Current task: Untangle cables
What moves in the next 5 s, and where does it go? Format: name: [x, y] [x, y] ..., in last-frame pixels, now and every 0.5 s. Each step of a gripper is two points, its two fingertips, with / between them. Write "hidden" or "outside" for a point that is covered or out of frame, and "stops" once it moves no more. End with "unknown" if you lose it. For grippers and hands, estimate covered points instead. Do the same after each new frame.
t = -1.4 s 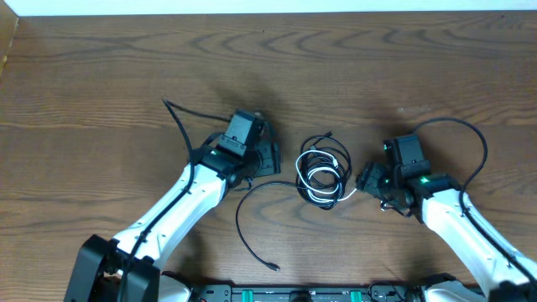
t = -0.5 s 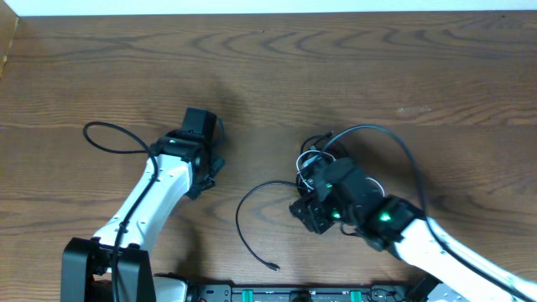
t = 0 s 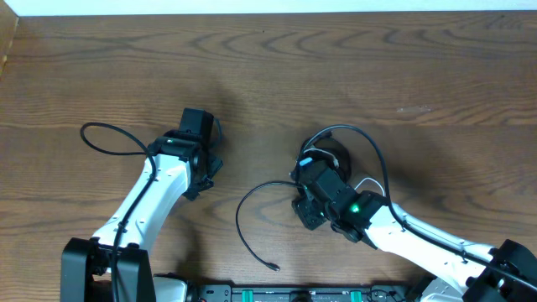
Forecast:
black cable: [309, 181] [307, 182] [305, 182] [304, 183] [304, 165] [309, 150] [332, 138] [332, 125] [325, 117] stops
white cable: [330, 176] [328, 177] [326, 178] [324, 179] [321, 174] [323, 169] [341, 157] [341, 150] [331, 144] [329, 139] [332, 132]
left gripper: [220, 164]/[193, 198] [221, 164]/[194, 197] [222, 164]/[195, 197] [222, 164]/[196, 196] [260, 164]/[248, 180] [283, 164]/[283, 168] [284, 156]/[284, 161] [313, 165]/[313, 169] [303, 164]/[303, 169] [295, 157]/[294, 162] [311, 157]/[305, 166]
right gripper: [305, 221]/[295, 203] [300, 215]/[293, 200] [296, 209]/[290, 197] [292, 203]/[288, 194] [300, 172]/[299, 164] [315, 147]/[314, 141] [342, 142]/[339, 136] [335, 136]/[332, 130] [312, 137]/[309, 129] [320, 123]/[319, 108] [356, 132]/[355, 121]

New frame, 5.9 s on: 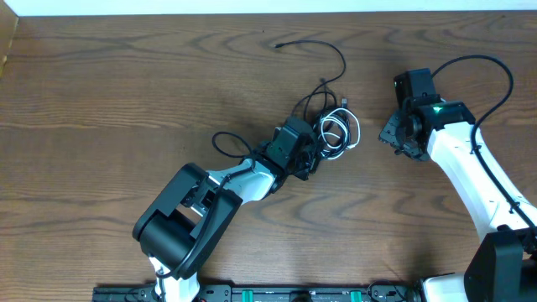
black cable: [324, 117] [325, 122] [324, 123] [323, 122] [322, 123] [327, 126] [334, 120] [327, 129] [305, 152] [294, 162] [292, 162]
white cable: [337, 133] [340, 138] [338, 138] [335, 138] [333, 138] [335, 143] [341, 142] [335, 149] [319, 163] [311, 171] [311, 172]
left gripper: [318, 154]/[313, 168] [323, 157]/[316, 170] [322, 157]/[316, 168] [319, 156]/[315, 165] [319, 157]/[315, 166] [318, 159]/[314, 167] [284, 143]/[280, 152] [275, 142]/[271, 153] [288, 154]/[283, 168] [295, 161]/[290, 176] [298, 165]/[292, 180]
right gripper: [386, 145]/[381, 137] [386, 145]/[381, 137] [371, 157]/[368, 150] [353, 167]/[352, 161] [343, 163]/[343, 155] [343, 157]/[343, 149] [349, 154]/[348, 148] [347, 155]/[345, 147] [338, 157]/[335, 147] [338, 162]/[335, 153] [346, 171]/[345, 163]

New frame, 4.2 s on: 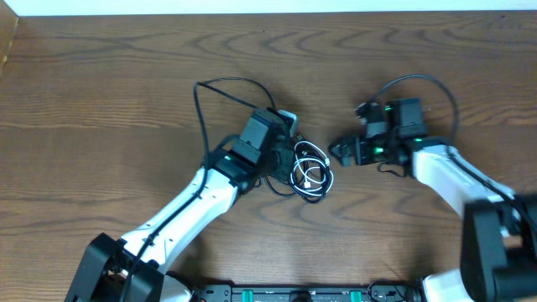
black cable: [295, 162] [293, 162] [291, 163] [289, 164] [290, 159] [286, 162] [282, 162] [267, 159] stops
white cable: [311, 170] [311, 171] [311, 173] [306, 179] [308, 168] [306, 170] [300, 171] [289, 170] stops
left gripper: [294, 159]/[289, 174] [296, 163]/[291, 178] [299, 166]/[293, 181] [298, 168]/[291, 180] [293, 169]/[286, 178] [291, 171]/[285, 179] [287, 172]/[281, 179] [277, 171]/[271, 178] stops
right gripper: [334, 158]/[331, 148] [342, 166]/[340, 158] [350, 174]/[349, 168] [329, 196]/[329, 189] [321, 198]/[321, 190] [323, 191]/[324, 181] [323, 191]/[324, 182] [334, 190]/[333, 186] [322, 187]/[321, 182] [310, 184]/[309, 179] [300, 184]/[300, 178]

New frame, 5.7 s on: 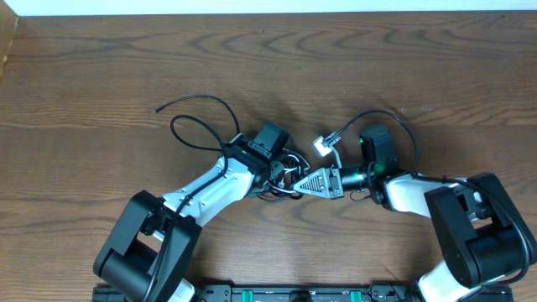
black cable: [268, 164] [258, 163] [259, 165] [260, 167] [261, 168] [261, 170] [260, 171] [259, 172] [260, 171] [265, 171] [271, 170]
white cable: [286, 174] [274, 164] [278, 166] [282, 168] [284, 170] [281, 174] [280, 175] [278, 175] [279, 175] [286, 174] [294, 173]
left gripper: [277, 173]/[271, 180] [251, 170]/[245, 176] [252, 170]/[247, 176] [254, 169]/[248, 176] [255, 169]/[249, 176] [256, 169]/[250, 176] [256, 169]/[250, 176] [256, 169]/[250, 176] [262, 170]/[256, 178] [257, 168]/[252, 176] [250, 164]/[245, 173]
right gripper: [294, 189]/[294, 185] [326, 168]/[326, 164] [317, 171]/[317, 167] [309, 175]/[309, 170] [300, 181]/[300, 176] [294, 192]/[294, 187] [290, 197]/[290, 193] [288, 198]/[288, 194] [284, 197]/[284, 193] [306, 197]/[307, 192] [335, 199]/[336, 193]

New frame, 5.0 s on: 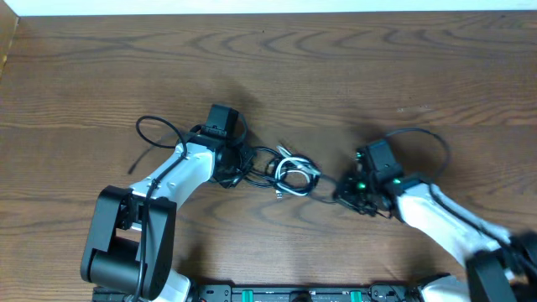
black cable: [271, 170] [280, 175] [284, 179] [297, 181] [312, 182] [326, 183] [326, 182] [322, 183] [320, 203] [312, 200] [310, 199]
white cable: [294, 173] [296, 172] [292, 178] [304, 178] [320, 178] [333, 180] [335, 181] [331, 180] [333, 200] [323, 195] [320, 195]
left gripper: [250, 164]/[245, 173] [258, 166]/[253, 174] [265, 167]/[260, 174] [288, 163]/[284, 170] [316, 159]/[314, 165] [333, 163]/[331, 169] [334, 166]/[331, 172] [330, 170]/[327, 176] [324, 185]/[319, 191] [315, 180]/[306, 188] [318, 180]/[299, 188]
right gripper: [335, 199]/[336, 193] [354, 193]/[355, 186] [367, 187]/[367, 180] [367, 187]/[367, 179] [364, 188]/[364, 180] [362, 188]/[362, 180] [362, 188]/[362, 180] [362, 188]/[362, 180] [362, 188]/[362, 180] [360, 184]/[360, 175] [359, 184]/[358, 173]

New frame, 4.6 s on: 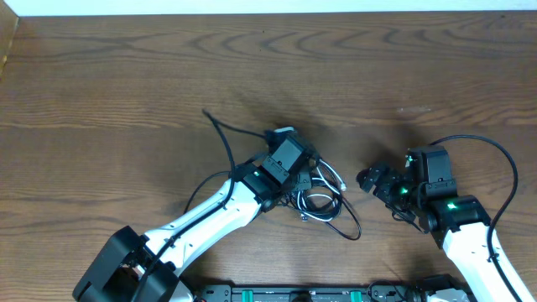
black cable: [310, 200] [310, 199] [310, 199] [307, 196] [302, 192] [301, 192] [304, 187] [308, 180] [308, 180] [308, 174] [308, 168]
white cable: [321, 195] [320, 195] [319, 195] [314, 194] [308, 191] [307, 192] [312, 183] [318, 170] [317, 172] [318, 169] [319, 166]
left gripper: [313, 180]/[303, 188] [319, 180]/[298, 188] [295, 162]/[274, 170] [272, 154]/[249, 161] [269, 160]/[248, 168] [267, 165]/[247, 172] [267, 167]/[247, 174] [267, 168]/[247, 175] stops
right gripper: [359, 184]/[359, 174] [359, 184]/[358, 173] [332, 173]/[329, 160] [295, 165]/[291, 152] [283, 158]/[280, 146] [288, 164]/[287, 156] [308, 155]/[308, 149] [331, 141]/[331, 134] [321, 168]/[321, 160] [320, 167]/[320, 160] [324, 159]/[324, 152]

